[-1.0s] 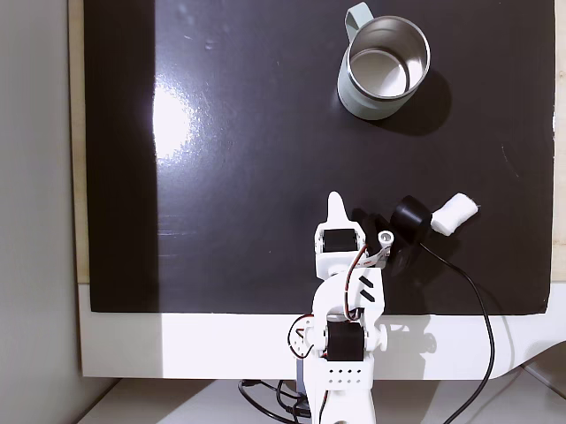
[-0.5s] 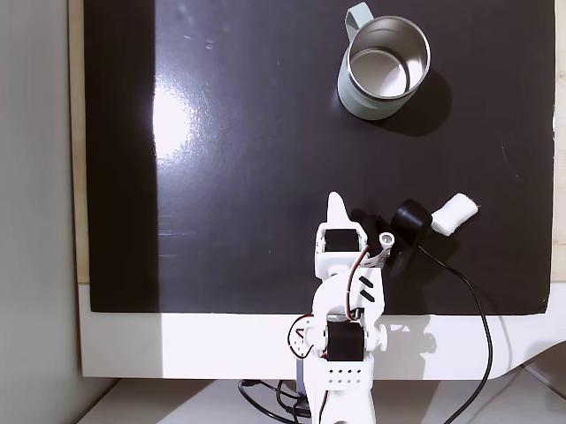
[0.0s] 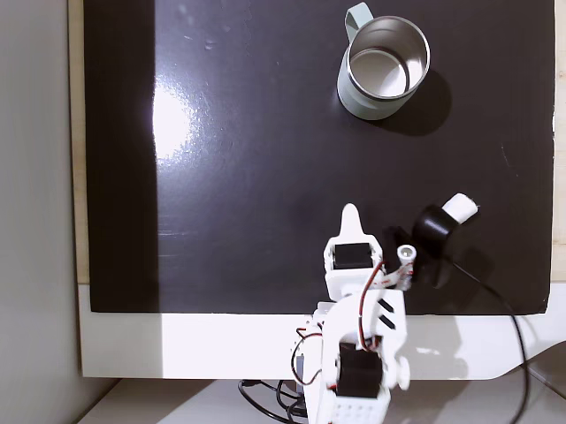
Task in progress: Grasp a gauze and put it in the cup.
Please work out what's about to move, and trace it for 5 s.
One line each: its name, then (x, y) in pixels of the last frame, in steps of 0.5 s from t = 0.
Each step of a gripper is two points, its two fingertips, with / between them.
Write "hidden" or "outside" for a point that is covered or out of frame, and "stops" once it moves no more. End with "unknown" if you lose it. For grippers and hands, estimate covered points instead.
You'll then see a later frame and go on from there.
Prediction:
white gauze roll: (454, 215) (454, 215) (454, 215) (454, 215) (454, 215) (454, 215) (466, 231) (494, 202) hidden hidden hidden
gripper: (354, 204)/(354, 204) (428, 230)/(426, 222) (471, 241)/(449, 195) (475, 239)/(449, 196) (467, 236)/(445, 198) (452, 239)/(437, 215) (460, 237)/(457, 231) (496, 200)/(493, 192) (483, 95)/(481, 86) (410, 62)/(408, 54) (391, 72)/(389, 64)

